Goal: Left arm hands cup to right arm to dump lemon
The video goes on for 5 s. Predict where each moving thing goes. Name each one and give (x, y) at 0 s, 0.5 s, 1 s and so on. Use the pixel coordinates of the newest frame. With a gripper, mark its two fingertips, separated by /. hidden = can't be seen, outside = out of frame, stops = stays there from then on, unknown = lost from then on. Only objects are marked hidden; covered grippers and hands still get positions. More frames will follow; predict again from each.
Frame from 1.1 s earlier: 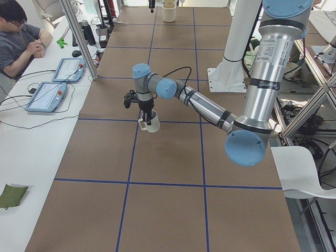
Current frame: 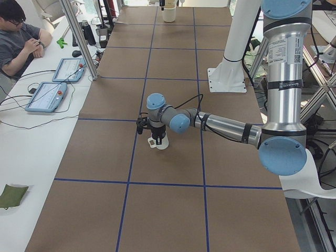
robot's left gripper: (159, 144)/(159, 143) (161, 147)/(161, 140) (158, 147)/(161, 134) (145, 149)/(152, 135) (133, 169)/(141, 152) (138, 188)/(146, 170) (137, 186)/(144, 168) (139, 184)/(145, 166) (141, 184)/(147, 166) stops
robot's right gripper: (164, 11)/(162, 7) (164, 11)/(162, 7) (165, 11)/(163, 8) (167, 10)/(165, 6) (172, 6)/(169, 2) (176, 3)/outside (176, 4)/(175, 0) (173, 2)/outside stops

